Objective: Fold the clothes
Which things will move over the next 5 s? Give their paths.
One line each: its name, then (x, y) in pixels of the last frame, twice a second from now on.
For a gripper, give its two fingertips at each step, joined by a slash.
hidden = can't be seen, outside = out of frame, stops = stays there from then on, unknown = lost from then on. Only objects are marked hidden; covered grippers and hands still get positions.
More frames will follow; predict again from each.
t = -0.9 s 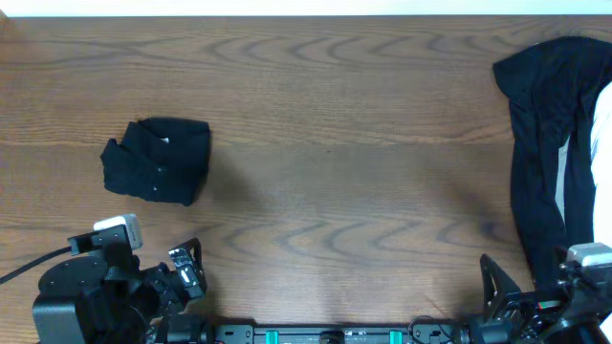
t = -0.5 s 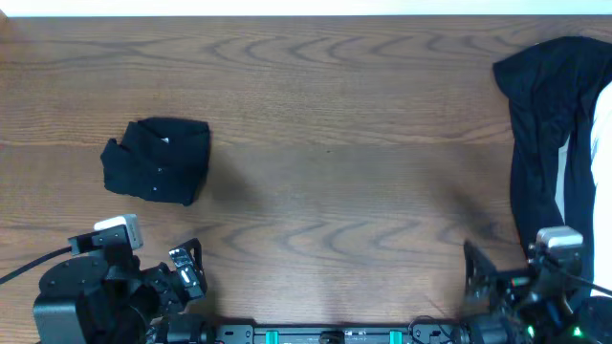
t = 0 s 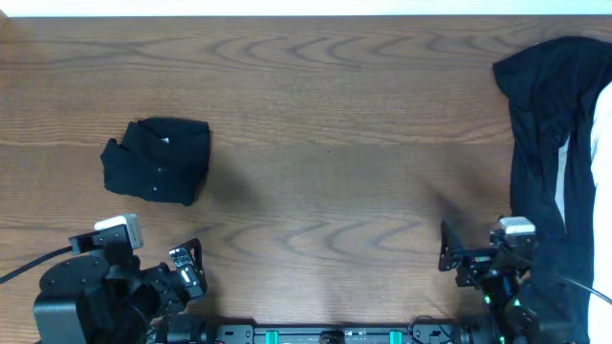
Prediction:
robot's left gripper: (141, 253)/(198, 240) (141, 253)/(198, 240) (141, 253)/(198, 240) (141, 253)/(198, 240) (120, 201)/(182, 191) (153, 195)/(209, 196) (179, 197)/(228, 203) (186, 201)/(233, 207) stops
robot's right gripper: (443, 222)/(496, 218) (430, 221)/(478, 219) stops

